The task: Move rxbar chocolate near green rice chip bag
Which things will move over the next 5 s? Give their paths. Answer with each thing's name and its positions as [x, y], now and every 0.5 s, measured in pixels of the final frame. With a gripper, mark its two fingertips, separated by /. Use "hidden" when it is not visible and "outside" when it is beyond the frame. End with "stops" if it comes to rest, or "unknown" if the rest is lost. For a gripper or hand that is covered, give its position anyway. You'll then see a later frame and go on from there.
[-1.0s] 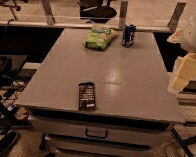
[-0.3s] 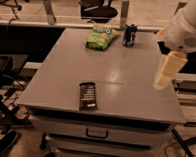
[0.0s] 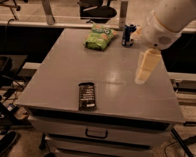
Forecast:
black chocolate rxbar: [87, 96] [87, 96] [87, 96] [87, 96] [87, 96] [87, 96] [87, 96] [87, 96] [87, 96] [86, 94] [88, 89]
white gripper with yellow fingers: [131, 37]/[139, 82] [111, 42]/[126, 83] [93, 50]/[116, 88] [85, 60]/[113, 94] [78, 68]/[110, 99] [72, 74]/[107, 102] [68, 76]/[104, 104] [69, 80]/[102, 104] [73, 88]/[97, 105] [78, 90]/[93, 100] [83, 86]/[91, 93]

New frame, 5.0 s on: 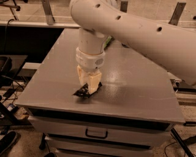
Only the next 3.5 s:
black chocolate rxbar: [88, 89] [90, 81] [98, 63] [100, 54] [100, 51] [100, 49] [100, 52] [100, 53]
white gripper with yellow fingers: [83, 86]/[91, 93] [90, 73]/[92, 75] [99, 54]/[100, 56] [101, 46]/[103, 49] [102, 43]/[103, 45] [101, 39]/[104, 45] [99, 34]/[104, 51] [97, 31]/[105, 54]

